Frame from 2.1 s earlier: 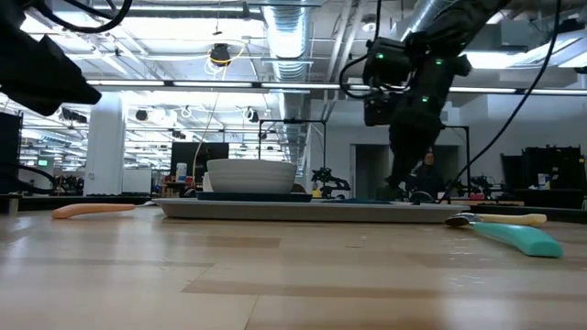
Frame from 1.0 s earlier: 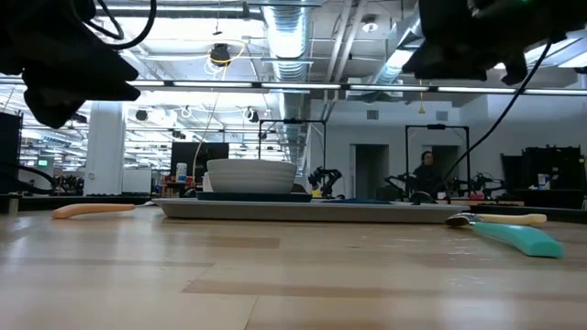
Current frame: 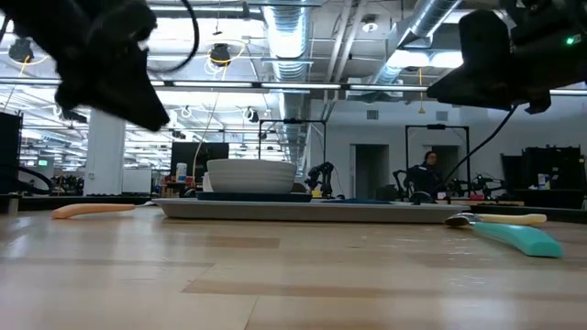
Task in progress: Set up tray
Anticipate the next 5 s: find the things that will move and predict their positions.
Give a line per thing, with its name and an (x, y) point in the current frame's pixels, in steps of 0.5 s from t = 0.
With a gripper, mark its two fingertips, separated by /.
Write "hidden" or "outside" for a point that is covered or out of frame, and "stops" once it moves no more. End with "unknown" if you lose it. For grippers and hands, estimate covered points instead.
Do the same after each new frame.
orange-handled fork: (105, 209) (105, 209) (105, 209) (105, 209) (105, 209) (100, 210) (79, 211) (63, 206) (83, 192) (108, 183) hidden
robot's left gripper: (161, 130)/(168, 126) (110, 134)/(117, 136) (103, 171)/(115, 175) (100, 183)/(116, 188) (84, 207)/(98, 218) (75, 220)/(82, 227) (31, 223)/(37, 228) outside (0, 211)/(4, 207) (164, 174)/(168, 168) (269, 57)/(271, 41)

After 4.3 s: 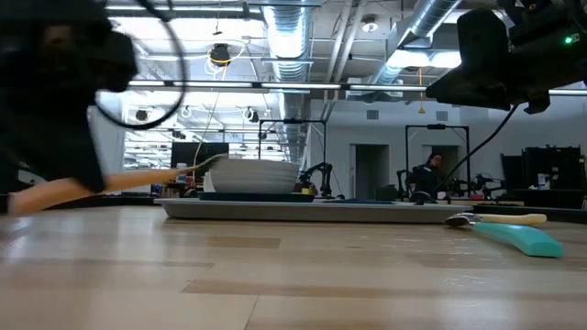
robot's left gripper: (95, 198)/(100, 194) (246, 103)/(249, 91) outside outside outside outside outside outside outside outside outside
robot's right gripper: (427, 95)/(436, 99) (427, 96)/(436, 101) (440, 77)/(445, 79) outside outside outside outside outside outside outside outside

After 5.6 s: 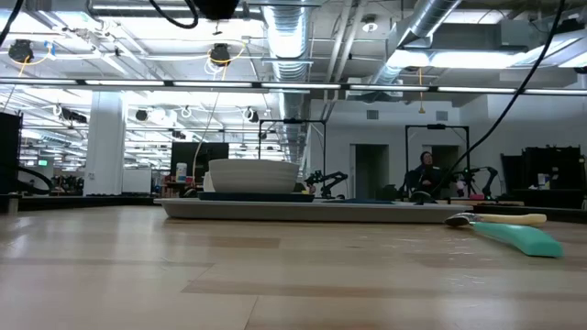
orange-handled fork: hidden hidden (360, 121) (369, 170) (371, 179) (373, 187) (371, 190) (366, 195) (361, 202) stops
robot's left gripper: outside (243, 96)/(247, 78) (242, 98)/(245, 82) (243, 98)/(247, 83) (245, 97)/(250, 83) (245, 98)/(251, 83) (245, 98)/(251, 83) (245, 98)/(251, 83) (245, 99)/(250, 84) (260, 74)/(269, 53) (285, 74)/(297, 52)
robot's right gripper: outside outside (327, 86)/(327, 86) (331, 145)/(331, 145) (345, 156)/(345, 156) (344, 162)/(344, 162) (346, 166)/(346, 167) (345, 167)/(348, 172) (351, 173)/(357, 180) (370, 154)/(375, 161) (385, 88)/(388, 100)

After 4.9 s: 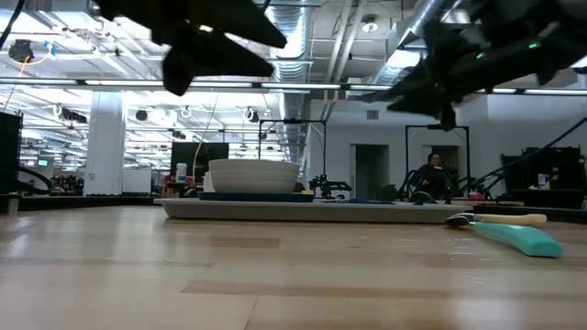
teal-handled spoon: (509, 235) (509, 235) (509, 235) (509, 235) (509, 235) (509, 235) (513, 235) (519, 235) (522, 236) (475, 194) (389, 144)
robot's left gripper: (276, 72)/(287, 50) (350, 169)/(369, 158) (223, 22)/(223, 7) (121, 7)/outside outside outside (145, 4)/outside (161, 63)/(141, 52) (156, 72)/(134, 62) stops
robot's right gripper: (382, 97)/(386, 108) (423, 53)/(419, 72) (458, 51)/(456, 72) (405, 83)/(413, 95) (356, 18)/(364, 37) (385, 113)/(402, 136) (475, 152)/(501, 156) (461, 199)/(484, 195) (484, 257)/(505, 248) (482, 236)/(486, 236) (373, 115)/(374, 116)

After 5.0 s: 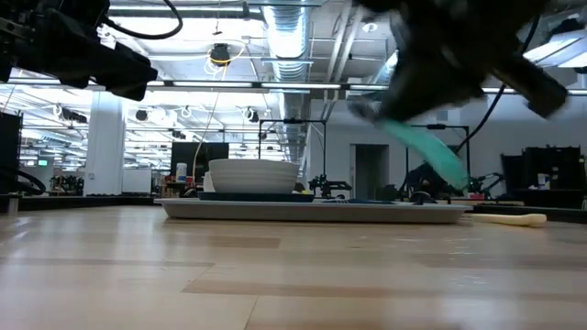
teal-handled spoon: (415, 141) (28, 187) hidden hidden hidden hidden hidden hidden hidden hidden (11, 214)
robot's left gripper: (156, 73)/(134, 63) (138, 21)/(103, 3) (136, 43)/(101, 24) (127, 113)/(109, 101) (41, 124)/(24, 107) outside outside outside outside outside outside
robot's right gripper: (380, 125)/(381, 125) (275, 44)/(276, 45) (253, 63)/(253, 63) (302, 99)/(302, 99) (315, 86)/(315, 86) (319, 76)/(319, 76) (308, 97)/(308, 97) (252, 52)/(252, 52) (248, 55)/(248, 55) (248, 56)/(248, 56) (258, 49)/(258, 49)

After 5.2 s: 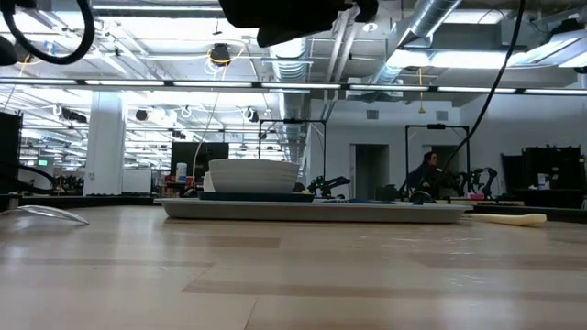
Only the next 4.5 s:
teal-handled spoon: (11, 214) (11, 214) (11, 214) (11, 214) (11, 214) (18, 201) (30, 152) (48, 33) hidden hidden
robot's left gripper: outside outside outside (6, 191)/outside outside outside outside outside outside outside
robot's right gripper: (263, 44)/(263, 44) (262, 40)/(262, 40) (262, 40)/(262, 40) (259, 41)/(259, 41) (257, 42)/(257, 42) (257, 43)/(257, 43) (252, 25)/(252, 25) outside outside outside

